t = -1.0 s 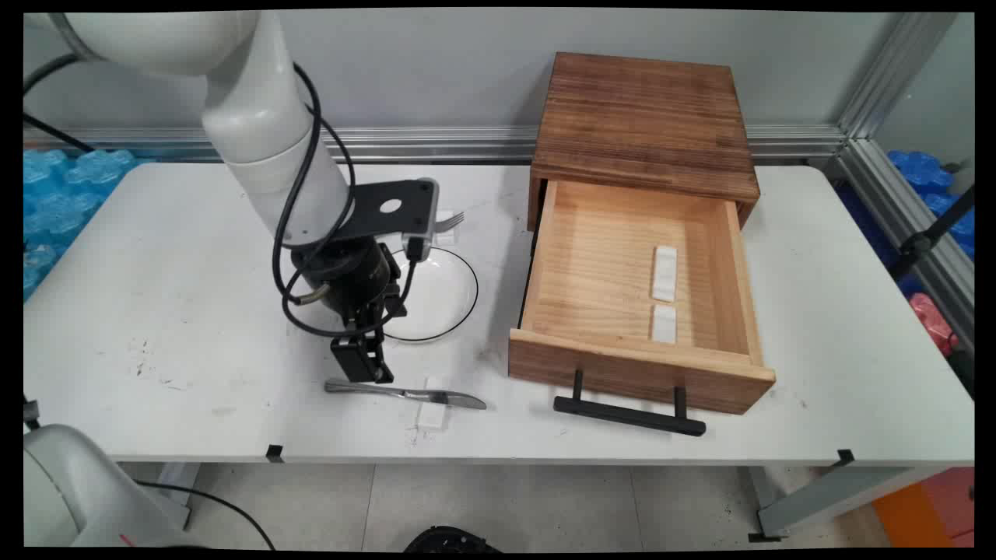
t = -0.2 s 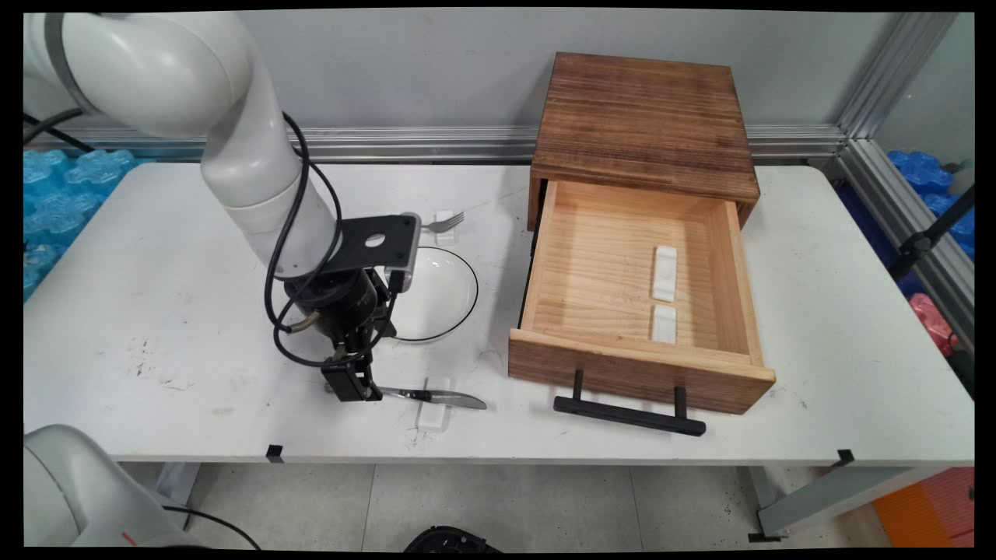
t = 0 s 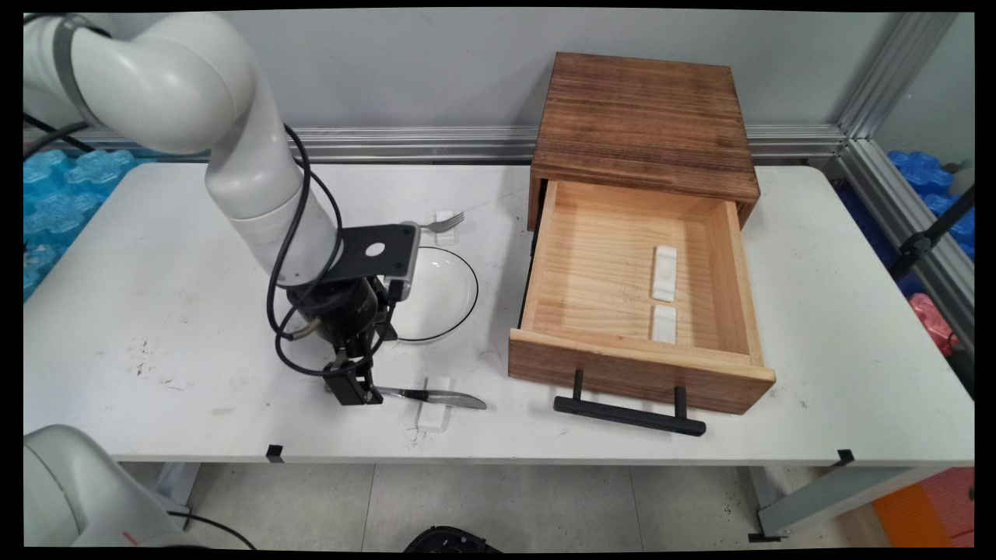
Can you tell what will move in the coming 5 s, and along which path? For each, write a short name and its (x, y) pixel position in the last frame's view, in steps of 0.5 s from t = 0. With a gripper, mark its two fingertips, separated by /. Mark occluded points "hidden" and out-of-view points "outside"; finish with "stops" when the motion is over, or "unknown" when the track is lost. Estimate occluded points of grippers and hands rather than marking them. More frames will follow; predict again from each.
silver table knife: (405, 394) (405, 394) (405, 394) (405, 394) (407, 391) (406, 383) (378, 373) (350, 354) (364, 319) (443, 271) (545, 237)
black robot gripper: (375, 401)/(391, 338) (383, 413)/(397, 350) (386, 417)/(400, 356) (390, 414)/(400, 365) (395, 399)/(399, 383) (394, 389)/(397, 379) (364, 381)/(369, 369) (338, 362)/(343, 350) (351, 328)/(356, 313) (429, 281)/(432, 265) (528, 248)/(529, 233)

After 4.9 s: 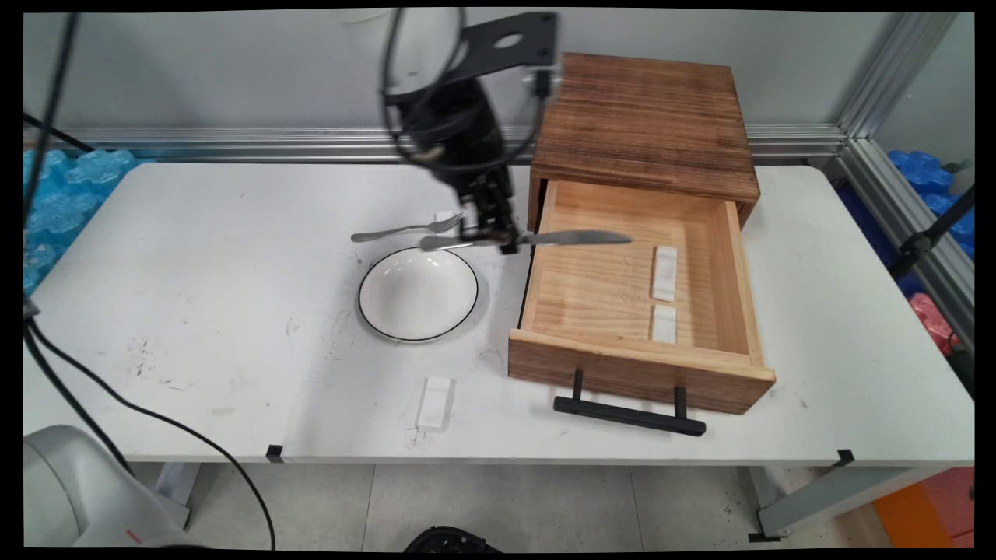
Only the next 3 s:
silver table knife: (526, 240) (598, 231) (620, 256) (633, 281) (639, 300) (636, 307) (629, 315)
black robot gripper: (509, 250)/(510, 235) (580, 240)/(582, 226) (604, 263)/(606, 250) (619, 287)/(621, 274) (627, 304)/(628, 292) (624, 312)/(625, 300) (616, 325)/(622, 300)

